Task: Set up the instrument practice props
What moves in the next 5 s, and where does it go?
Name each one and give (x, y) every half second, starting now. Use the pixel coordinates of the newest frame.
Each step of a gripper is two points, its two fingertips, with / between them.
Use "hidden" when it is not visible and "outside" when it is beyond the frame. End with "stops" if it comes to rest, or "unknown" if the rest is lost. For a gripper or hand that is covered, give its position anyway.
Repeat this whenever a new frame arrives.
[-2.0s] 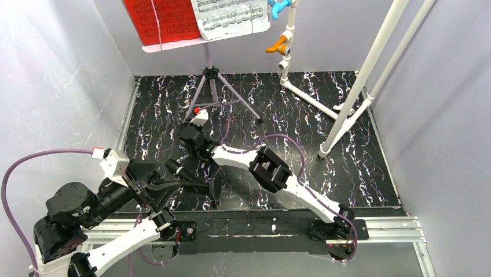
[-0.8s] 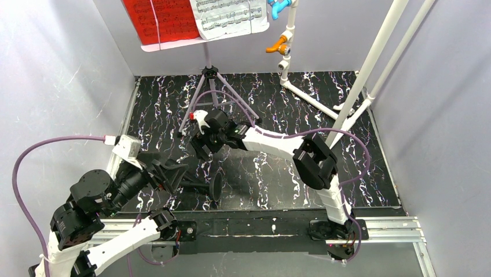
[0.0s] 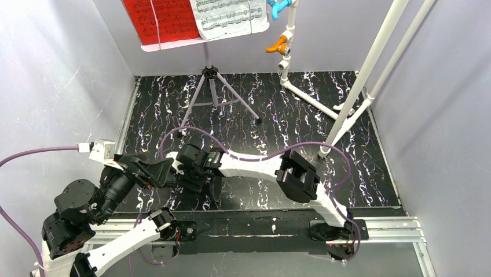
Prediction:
black microphone stand with round base: (194, 184) (194, 184) (194, 184) (204, 174) (222, 157) (237, 153) (249, 150) (249, 150) (249, 150) (248, 147) (246, 146)
black handheld microphone: (189, 177) (189, 177) (189, 177) (189, 177) (189, 177) (189, 177) (188, 177) (187, 178) (186, 180) (184, 185) (180, 192)
robot's left gripper: (153, 150)/(175, 157) (154, 150)/(176, 157) (153, 150)/(176, 157) (154, 149)/(177, 156) (172, 144)/(196, 149) (181, 134)/(205, 132) (194, 118)/(210, 109) (207, 110)/(214, 105) (211, 109)/(216, 106) (217, 107)/(217, 106) (232, 92)/(233, 93)
robot's right gripper: (192, 190)/(196, 177) (194, 186)/(196, 177) (195, 185)/(197, 177) (207, 172)/(208, 170) (232, 160)/(233, 158) (248, 156)/(250, 154) (255, 155)/(257, 153) (256, 158)/(258, 155) (256, 158)/(257, 155) (255, 157)/(257, 154) (236, 160)/(252, 147)

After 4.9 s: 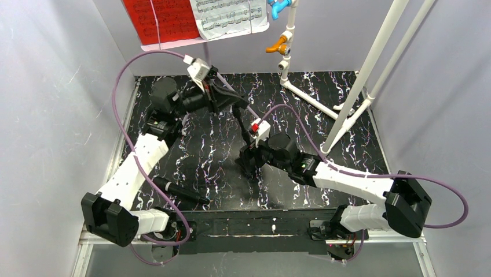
black microphone stand with round base: (245, 142) (251, 156) (251, 156) (251, 156) (251, 156) (251, 156) (251, 156) (249, 156) (240, 157) (232, 158) (228, 159)
black handheld microphone: (180, 191) (178, 199) (176, 206) (174, 212) stops
robot's left gripper: (239, 97)/(240, 98) (260, 125)/(261, 127) (263, 129)/(264, 131) (255, 130)/(256, 132) (252, 128)/(260, 143) (217, 133)/(233, 146) (167, 174)/(184, 157) (163, 206)/(171, 185) (146, 176)/(161, 156) (154, 170)/(172, 154) (195, 155)/(210, 145)
robot's right gripper: (235, 159)/(251, 146) (251, 155)/(270, 146) (252, 158)/(268, 152) (245, 157)/(260, 151) (242, 155)/(257, 149) (251, 158)/(268, 149) (255, 162)/(273, 153) (254, 167)/(270, 156) (216, 201)/(224, 181) (196, 206)/(205, 186) (210, 193)/(223, 175)

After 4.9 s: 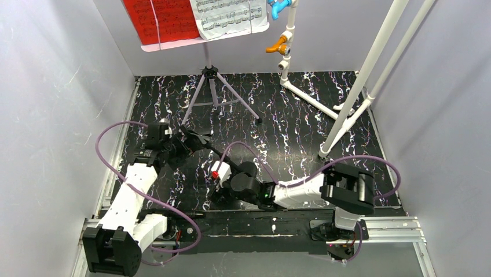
black microphone stand with round base: (226, 158) (245, 162) (258, 166) (265, 169) (266, 169) (266, 169) (266, 169) (264, 162) (246, 143) (237, 133) (237, 133)
robot's left gripper: (189, 159)/(204, 147) (206, 152)/(221, 143) (198, 151)/(217, 145) (210, 151)/(226, 148) (230, 151)/(239, 151) (250, 151)/(255, 164) (272, 151)/(274, 165) (265, 137)/(267, 141) (244, 116)/(247, 118) (224, 119)/(244, 128) (169, 140)/(194, 144)
robot's right gripper: (207, 197)/(219, 178) (221, 187)/(236, 170) (233, 186)/(249, 168) (240, 197)/(252, 177) (240, 204)/(250, 183) (244, 206)/(252, 185) (254, 203)/(264, 182) (258, 197)/(270, 177) (252, 196)/(266, 177) (247, 200)/(259, 181) (212, 206)/(220, 186)

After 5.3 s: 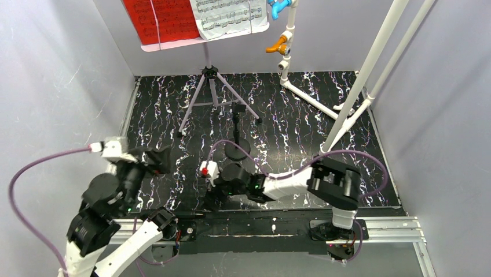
black handheld microphone: (174, 213) (174, 213) (175, 210) (179, 197) (203, 184) (211, 179) (215, 164) (222, 148) (224, 145) (218, 146) (190, 154)
robot's left gripper: (145, 144)/(172, 145) (134, 150)/(161, 149) (136, 151)/(162, 150) (136, 151)/(163, 150) (137, 151)/(164, 150) (154, 149)/(180, 149) (170, 154)/(193, 153) (190, 150)/(210, 148) (202, 137)/(217, 130) (211, 128)/(221, 122) (199, 125)/(207, 125)
robot's right gripper: (199, 207)/(207, 187) (184, 212)/(189, 194) (181, 219)/(185, 201) (182, 218)/(183, 207) (195, 199)/(197, 191) (223, 195)/(227, 182) (223, 190)/(226, 181) (227, 169)/(232, 162) (230, 160)/(236, 153) (233, 159)/(238, 152) (231, 167)/(245, 148)

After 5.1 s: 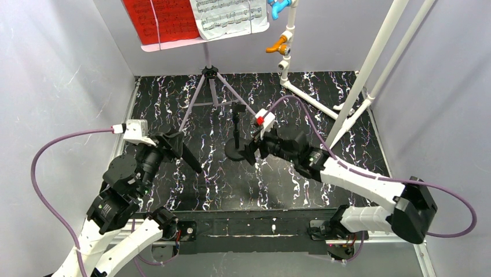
black microphone stand with round base: (237, 133) (237, 133) (237, 133) (234, 137) (231, 142) (228, 147) stops
black handheld microphone: (186, 155) (180, 157) (176, 159) (177, 159) (178, 159) (179, 158) (181, 159) stops
robot's right gripper: (238, 150)/(253, 134) (233, 139)/(243, 125) (229, 129)/(234, 124) (223, 136)/(226, 135) (230, 135)/(233, 134) (217, 146)/(238, 138) (238, 143)/(256, 128) (236, 138)/(243, 117) (228, 131)/(227, 112) (226, 134)/(222, 117) (225, 135)/(222, 120)

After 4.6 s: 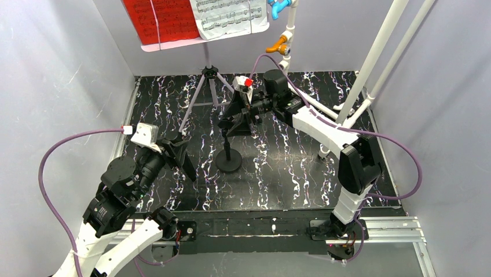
black handheld microphone: (184, 160) (184, 160) (185, 159) (189, 143) (197, 129) (198, 129) (190, 138) stops
robot's left gripper: (177, 136)/(188, 139) (177, 135)/(188, 139) (178, 135)/(188, 138) (184, 123)/(194, 128) (204, 105)/(214, 112) (197, 107)/(207, 114) (190, 115)/(200, 121) (189, 117)/(200, 123) stops
robot's right gripper: (226, 134)/(222, 117) (225, 134)/(222, 119) (226, 134)/(223, 125) (227, 135)/(225, 126) (223, 133)/(225, 125) (219, 135)/(228, 130) (217, 146)/(232, 129) (233, 148)/(240, 126) (230, 148)/(235, 126) (225, 147)/(234, 127) (224, 146)/(233, 128)

